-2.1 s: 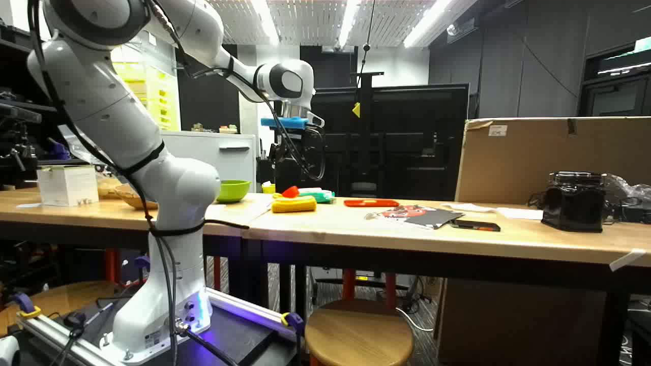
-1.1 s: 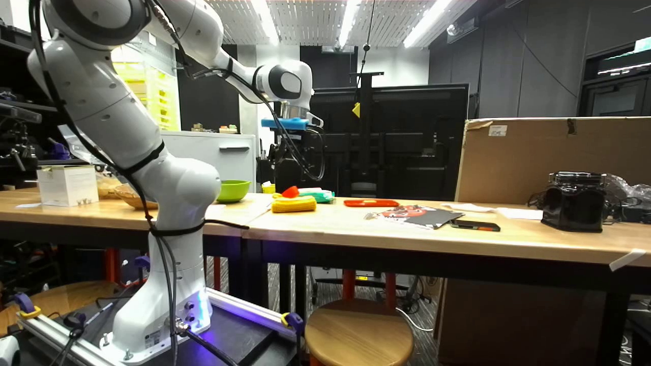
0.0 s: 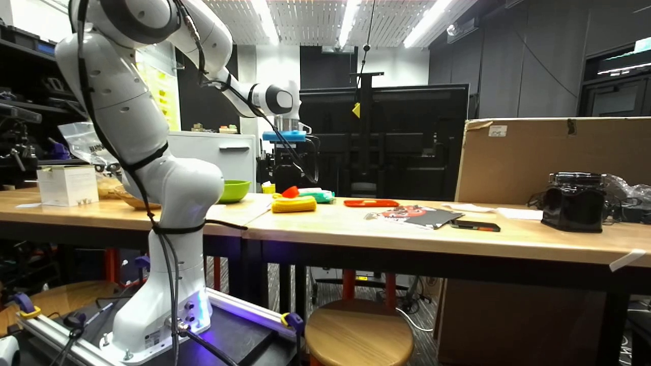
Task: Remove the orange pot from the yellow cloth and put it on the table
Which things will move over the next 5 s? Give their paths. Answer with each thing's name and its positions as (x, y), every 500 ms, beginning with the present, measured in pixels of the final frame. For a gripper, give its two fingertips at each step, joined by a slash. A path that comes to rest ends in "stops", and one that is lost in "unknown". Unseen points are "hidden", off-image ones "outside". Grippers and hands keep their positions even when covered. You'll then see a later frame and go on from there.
gripper: (300, 183)/(276, 183) (299, 172)/(277, 174) (297, 175)/(276, 177) (294, 177)/(274, 178) (298, 182)/(279, 184) (300, 186)/(282, 189) (303, 185)/(285, 189) (307, 185)/(290, 190) (308, 192)/(295, 195) (305, 193)/(302, 194) (306, 193)/(306, 193)

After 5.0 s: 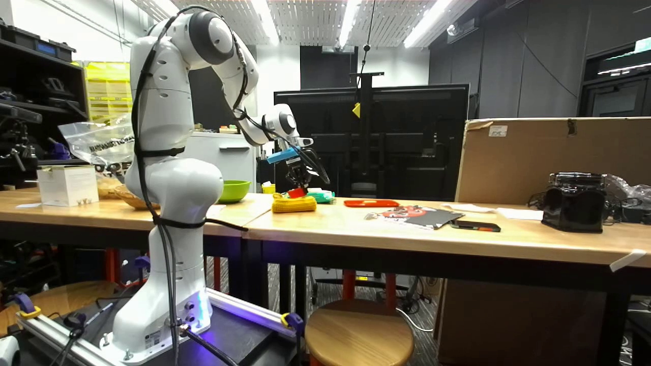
small orange pot: (296, 192) (306, 186) (316, 179) (322, 176) (321, 180) (322, 182) (324, 186) (324, 192) (319, 199) (316, 205) (313, 210)
gripper: (306, 193)/(306, 193) (320, 181)/(319, 181) (333, 174)/(333, 174) (325, 180)/(324, 180) (321, 186)/(321, 186) (317, 187)/(318, 187) (320, 191)/(320, 191) (320, 197)/(320, 197) (314, 204)/(314, 204) (309, 210)/(310, 210) (308, 213)/(311, 211)

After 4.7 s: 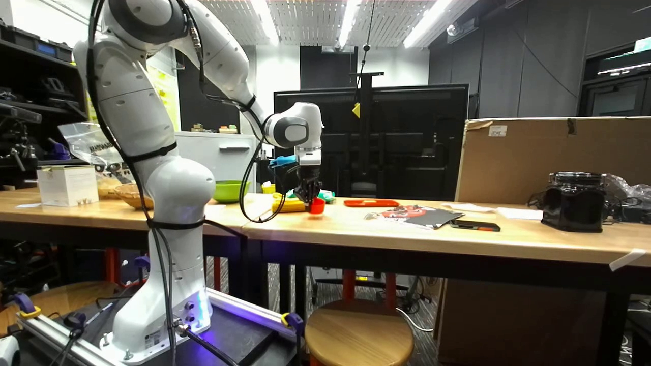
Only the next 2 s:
gripper: (309, 211)/(309, 211) (307, 213)/(312, 210) (305, 201)/(316, 193) (295, 177)/(300, 168) (291, 181)/(288, 173)

